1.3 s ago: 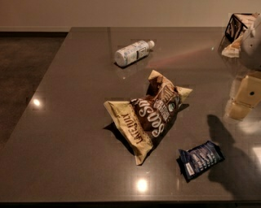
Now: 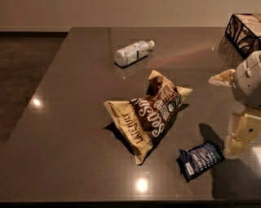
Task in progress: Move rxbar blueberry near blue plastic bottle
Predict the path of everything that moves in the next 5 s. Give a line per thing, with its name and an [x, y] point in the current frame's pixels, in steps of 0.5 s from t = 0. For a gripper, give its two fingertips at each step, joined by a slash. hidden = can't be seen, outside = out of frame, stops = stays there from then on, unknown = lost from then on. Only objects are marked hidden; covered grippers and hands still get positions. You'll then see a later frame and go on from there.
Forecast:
dark blue snack bar: [201, 160] [201, 160] [201, 160] [201, 160] [201, 160] [200, 153] [200, 146] [201, 134] [204, 113] [201, 97] [198, 83]
robot gripper: [209, 81]/[229, 156] [202, 92]/[225, 167] [195, 103]/[221, 178] [190, 114]/[217, 184] [191, 123]/[215, 181] [195, 125]/[213, 169] [200, 126]/[210, 157] [205, 122]/[210, 143] [210, 105]/[211, 121] [209, 92]/[208, 104] [205, 80]/[203, 90]

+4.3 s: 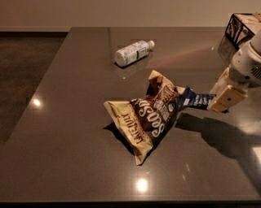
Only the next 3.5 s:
dark blue snack bar: [202, 101] [199, 87] [193, 77] [187, 68] [180, 58] [170, 55] [162, 57] [157, 58]
robot gripper: [210, 95]/[209, 108] [206, 84]/[204, 95] [200, 74]/[198, 84] [192, 66]/[190, 74] [184, 57]/[182, 65] [174, 53]/[171, 61] [165, 56]/[163, 63] [159, 58]/[157, 65]

